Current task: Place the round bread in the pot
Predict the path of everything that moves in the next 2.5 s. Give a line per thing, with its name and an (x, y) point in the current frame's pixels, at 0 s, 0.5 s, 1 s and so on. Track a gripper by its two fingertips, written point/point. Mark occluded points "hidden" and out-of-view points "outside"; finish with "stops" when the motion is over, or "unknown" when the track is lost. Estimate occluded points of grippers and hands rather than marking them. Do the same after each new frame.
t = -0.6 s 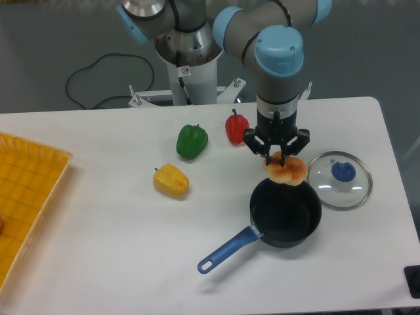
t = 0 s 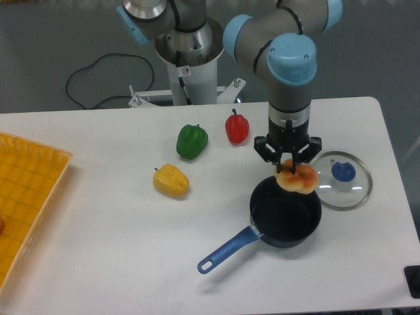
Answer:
round bread roll: (297, 177) (303, 192) (287, 202) (273, 210) (266, 214) (266, 214)
gripper: (294, 170)/(279, 169) (301, 184)/(286, 184) (303, 191)/(288, 191) (303, 190)/(268, 188) (314, 185)/(276, 182) (348, 178)/(309, 171)

